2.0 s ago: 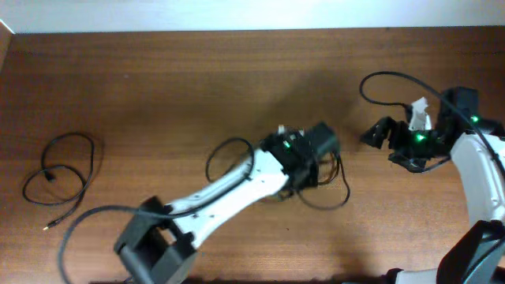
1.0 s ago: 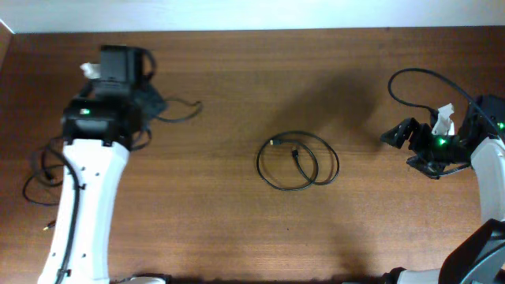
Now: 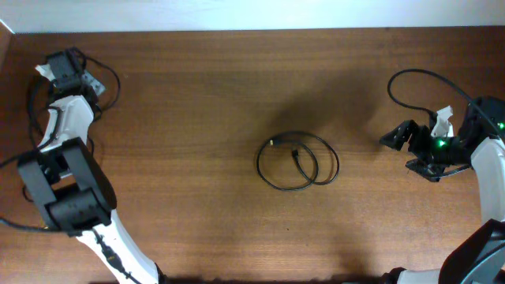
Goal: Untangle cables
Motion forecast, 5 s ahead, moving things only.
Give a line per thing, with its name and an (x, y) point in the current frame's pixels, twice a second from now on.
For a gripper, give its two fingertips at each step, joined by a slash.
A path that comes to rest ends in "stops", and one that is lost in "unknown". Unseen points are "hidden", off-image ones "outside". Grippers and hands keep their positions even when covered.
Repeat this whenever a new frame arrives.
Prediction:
robot's left gripper: (79, 94)/(84, 89) (85, 103)/(111, 78) (166, 115)/(201, 109) (246, 145)/(282, 147) (268, 170)/(305, 169) (270, 180)/(305, 170) (272, 185)/(305, 172) (277, 180)/(311, 168) (290, 166)/(325, 163) (283, 170)/(319, 172) (290, 175)/(301, 176)
robot's right gripper: (381, 140)/(405, 163) (380, 142)/(404, 165) (380, 144)/(403, 167) (378, 147)/(402, 170) stops

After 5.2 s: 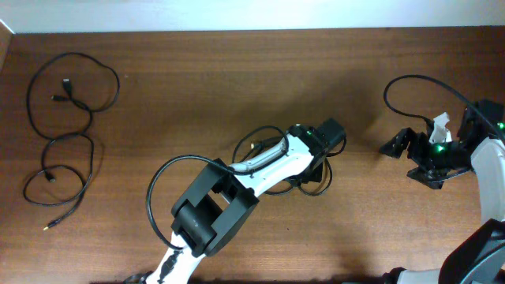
black double-coiled cable: (290, 165) (267, 148) (232, 133) (187, 134) (146, 138) (130, 143) stops
robot's left gripper: (296, 176)/(296, 176) (276, 168)/(276, 168) (235, 136)/(235, 136) (199, 130)/(199, 130) (140, 130)/(140, 130) (116, 130)/(132, 116) (102, 124)/(134, 102) (100, 101)/(147, 86) (156, 107)/(203, 106) stops
robot's right gripper: (380, 150)/(406, 172) (380, 150)/(406, 172) (380, 150)/(406, 172) (380, 150)/(406, 172) (381, 149)/(406, 171) (381, 149)/(406, 171) (381, 149)/(406, 171) (381, 154)/(409, 174) (399, 149)/(442, 157) (395, 145)/(434, 156) (387, 137)/(421, 151)

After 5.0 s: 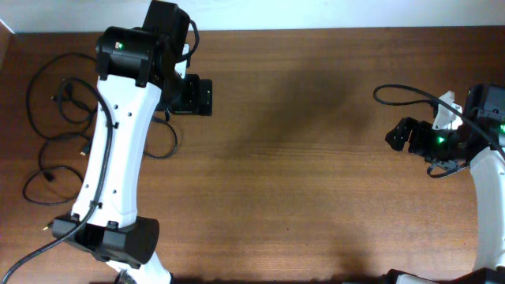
robot's left gripper: (158, 109)/(205, 108) (158, 109)/(205, 108) (158, 109)/(205, 108) (158, 109)/(205, 108) (158, 109)/(205, 108) (158, 109)/(205, 108) (158, 109)/(205, 108) (156, 104)/(203, 105) (152, 112)/(200, 121) (159, 151)/(202, 159) (155, 145)/(200, 152)
robot's right gripper: (387, 137)/(421, 151) (394, 140)/(434, 147) (401, 140)/(445, 142) (396, 138)/(437, 141) stops

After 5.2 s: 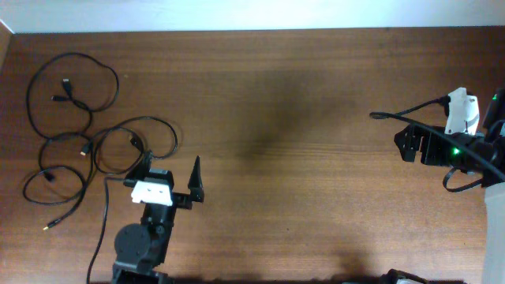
robot's left gripper: (151, 150)/(196, 156) (145, 167)/(188, 170) (147, 171)/(190, 175) stops
robot's right gripper: (396, 138)/(437, 142) (396, 138)/(437, 142) (396, 138)/(437, 142) (396, 138)/(437, 142) (396, 138)/(437, 142) (396, 137)/(437, 141) (385, 123)/(423, 120) (373, 148)/(414, 140) (367, 168)/(408, 160) (364, 173)/(405, 168) (364, 172)/(406, 169)

